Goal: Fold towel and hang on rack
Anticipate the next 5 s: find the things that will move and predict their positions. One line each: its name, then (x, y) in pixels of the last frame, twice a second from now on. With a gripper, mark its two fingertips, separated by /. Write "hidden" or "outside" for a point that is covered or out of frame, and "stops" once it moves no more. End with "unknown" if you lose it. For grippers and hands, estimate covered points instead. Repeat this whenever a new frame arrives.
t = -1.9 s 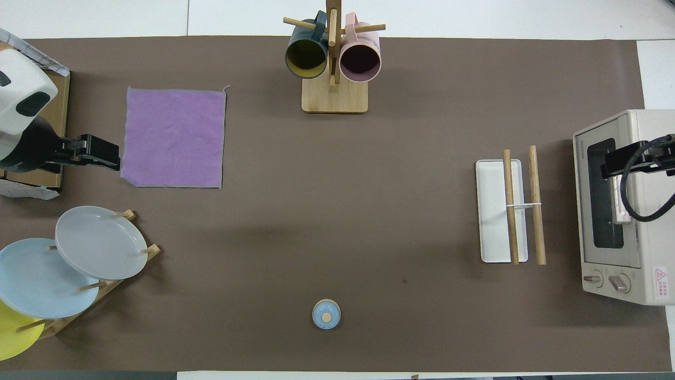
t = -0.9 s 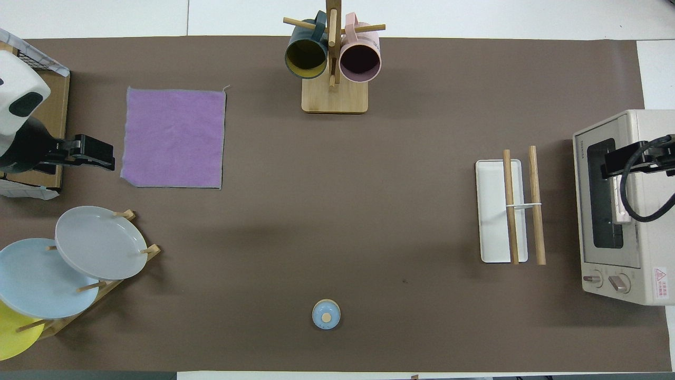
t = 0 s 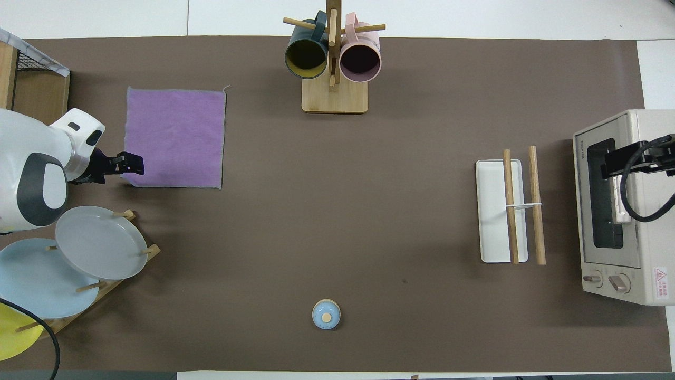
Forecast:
purple and grey towel: (174, 138) (174, 138) (173, 140) (172, 140) (173, 139) (188, 138) (215, 147) stops
robot's left gripper: (139, 169)/(102, 178) (140, 168)/(112, 177) (128, 172)/(127, 173) (128, 172)/(127, 172) (125, 165)/(124, 166) (183, 153)/(182, 153) (211, 181)/(206, 178) (224, 185)/(189, 169) (196, 169)/(160, 158) (212, 173)/(181, 164) (206, 172)/(190, 168)

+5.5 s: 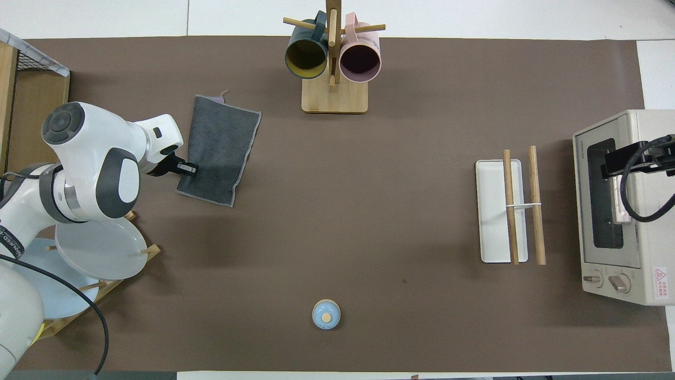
purple and grey towel: (218, 150) (209, 149) (211, 154) (225, 153) (268, 148) (328, 161) (370, 179) (364, 177) (364, 177) (363, 176) (365, 167)
robot's left gripper: (191, 169)/(190, 169) (180, 163)/(179, 163) (184, 152)/(183, 153) (216, 136)/(215, 137) (259, 125)/(259, 126) (333, 137)/(333, 138) (369, 161)/(370, 162) (368, 160)/(368, 161) (368, 159)/(368, 160) (368, 160)/(368, 161) (357, 146)/(370, 178)
robot's right gripper: (668, 168)/(607, 171) (668, 168)/(607, 171) (668, 168)/(607, 171) (667, 168)/(606, 171) (635, 170)/(577, 177) (514, 197)/(476, 166) (441, 193)/(427, 138) (405, 198)/(394, 144) (380, 178)/(375, 147) (376, 162)/(376, 161) (378, 165)/(377, 164)

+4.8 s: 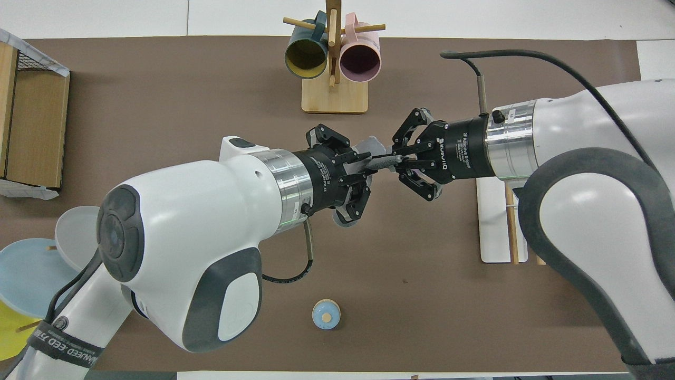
purple and grey towel: (362, 175) (391, 194) (445, 214) (490, 209) (523, 205) (532, 205) (530, 207) (518, 209) stops
robot's left gripper: (365, 155)/(370, 167) (320, 124)/(336, 177) (244, 104)/(244, 157) (194, 111)/(173, 154) (153, 124)/(111, 148) (114, 146)/(59, 152) (112, 170)/(56, 173) (110, 171)/(52, 173) (103, 171)/(46, 171) stops
robot's right gripper: (376, 162)/(376, 161) (394, 192)/(393, 191) (465, 209)/(464, 209) (533, 209)/(532, 209) (564, 205)/(563, 205) (578, 208)/(577, 208) (579, 214)/(576, 214) (596, 211)/(563, 216) (613, 196)/(566, 204) (650, 179)/(593, 190) (641, 170)/(583, 180)

